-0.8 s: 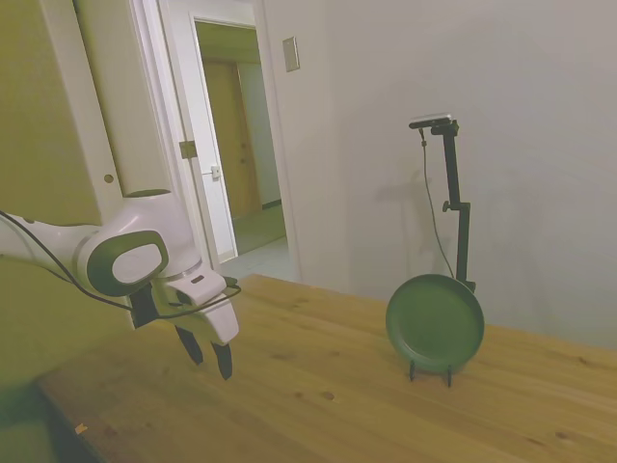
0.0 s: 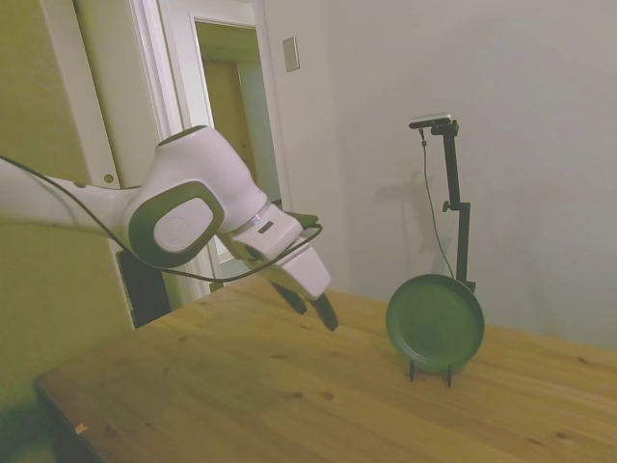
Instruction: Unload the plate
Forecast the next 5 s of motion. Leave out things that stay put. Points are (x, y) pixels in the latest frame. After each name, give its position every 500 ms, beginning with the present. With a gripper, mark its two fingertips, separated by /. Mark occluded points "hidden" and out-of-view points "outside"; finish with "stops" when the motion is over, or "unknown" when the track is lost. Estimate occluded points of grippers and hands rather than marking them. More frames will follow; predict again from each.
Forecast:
gripper: (320, 330)/(292, 315) (416, 309)/(384, 294) (435, 285)/(405, 274) (418, 282)/(389, 269) (426, 281)/(395, 264) (440, 278)/(410, 261) (435, 292)/(408, 272) (428, 280)/(402, 262) (420, 280)/(395, 262) (417, 287)/(393, 269) (414, 286)/(400, 275)

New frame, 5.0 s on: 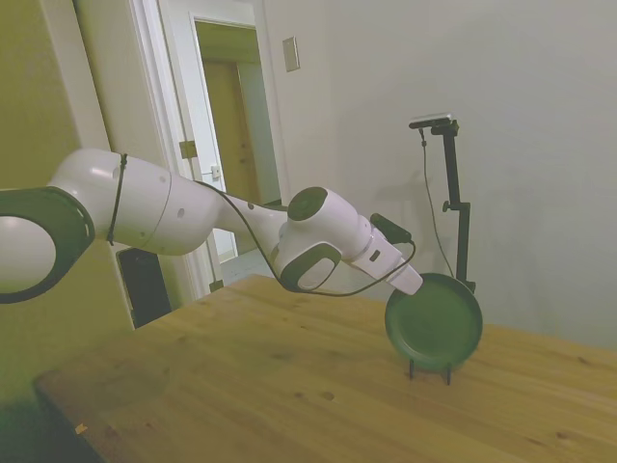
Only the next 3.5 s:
green plate: (434, 322) (437, 314) (439, 306) (414, 289) (354, 288) (326, 320) (327, 343) (326, 350)
gripper: (414, 286)/(400, 275) (408, 282)/(406, 280) (408, 277)/(408, 277) (392, 255)/(392, 255) (325, 248)/(325, 248) (303, 299)/(303, 299) (308, 318)/(308, 318) (306, 323)/(306, 323)

